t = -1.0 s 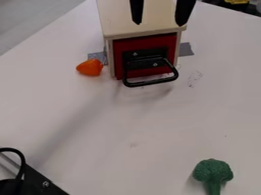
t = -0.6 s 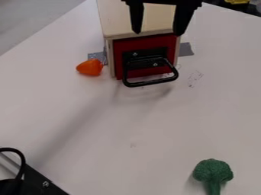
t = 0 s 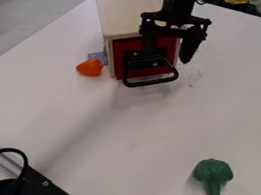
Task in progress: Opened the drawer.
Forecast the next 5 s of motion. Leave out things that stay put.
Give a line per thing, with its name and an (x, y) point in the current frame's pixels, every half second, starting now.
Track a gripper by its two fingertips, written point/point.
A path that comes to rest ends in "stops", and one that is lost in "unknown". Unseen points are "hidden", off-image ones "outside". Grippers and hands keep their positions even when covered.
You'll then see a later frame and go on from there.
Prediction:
red wooden drawer with black handle: (145, 53) (145, 53) (145, 53) (145, 53) (145, 53) (145, 53) (145, 53) (144, 51) (144, 52) (145, 57) (146, 70)
black robot gripper: (150, 58)/(184, 63) (158, 66)/(185, 64) (153, 73)/(174, 64) (142, 85)/(158, 72) (137, 99)/(153, 83) (137, 98)/(154, 83) (135, 94)/(150, 82) (131, 92)/(144, 81) (128, 98)/(139, 89) (126, 108)/(135, 100) (125, 130)/(135, 121)

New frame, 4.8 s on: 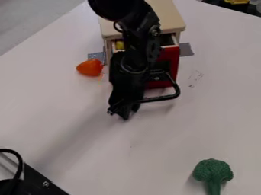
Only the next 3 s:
red wooden drawer with black handle: (146, 64) (147, 77) (148, 79) (148, 80) stops
black robot gripper: (126, 119)/(135, 111) (125, 139)/(137, 129) (125, 134)/(142, 123) (125, 128)/(148, 116) (125, 122)/(154, 109) (114, 105)/(154, 98) (108, 95)/(154, 92)

